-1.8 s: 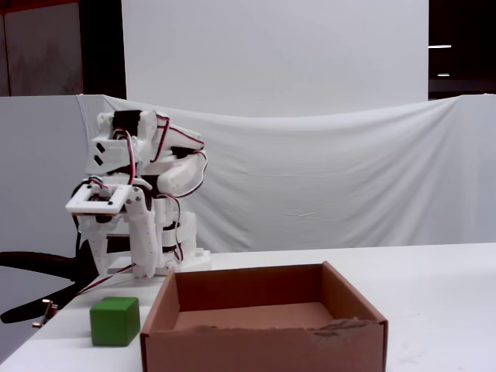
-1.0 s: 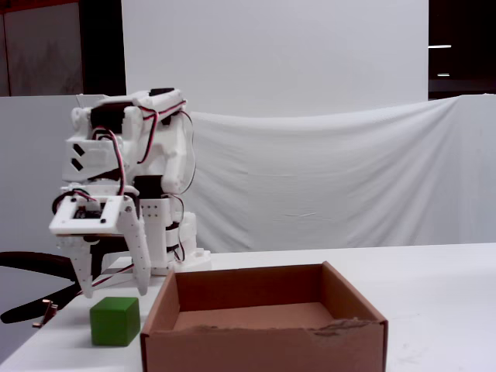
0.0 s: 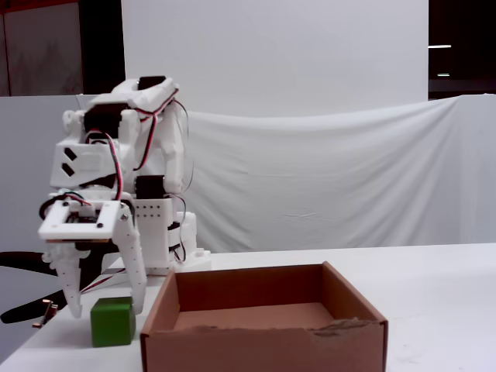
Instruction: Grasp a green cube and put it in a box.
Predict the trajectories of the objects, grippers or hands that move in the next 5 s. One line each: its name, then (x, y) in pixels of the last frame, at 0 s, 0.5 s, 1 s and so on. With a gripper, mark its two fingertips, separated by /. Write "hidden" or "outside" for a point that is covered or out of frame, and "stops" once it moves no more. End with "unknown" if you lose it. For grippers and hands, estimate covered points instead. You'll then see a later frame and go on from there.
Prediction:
green cube: (113, 322) (107, 322) (103, 323) (101, 323) (102, 305) (125, 260) (175, 257) (199, 279) (218, 298) (217, 299) (209, 301)
white robot gripper: (77, 316)/(138, 313) (77, 319)/(133, 316) (78, 321)/(129, 318) (78, 321)/(127, 318) (80, 301)/(127, 299) (103, 255)/(148, 254) (154, 253)/(196, 249) (180, 276)/(219, 269) (200, 296)/(237, 287) (199, 298)/(239, 290) (166, 262)/(215, 255)

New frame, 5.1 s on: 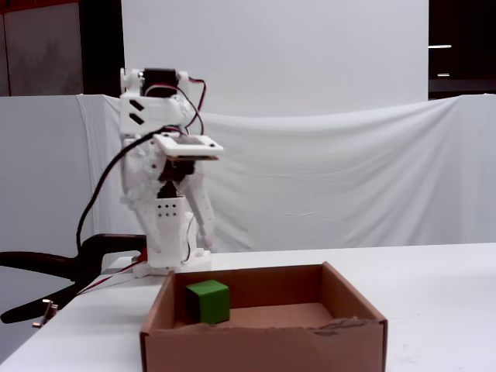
white robot gripper: (157, 253)/(209, 246) (109, 273)/(150, 273) (110, 281)/(148, 280) (111, 285)/(147, 284) stops

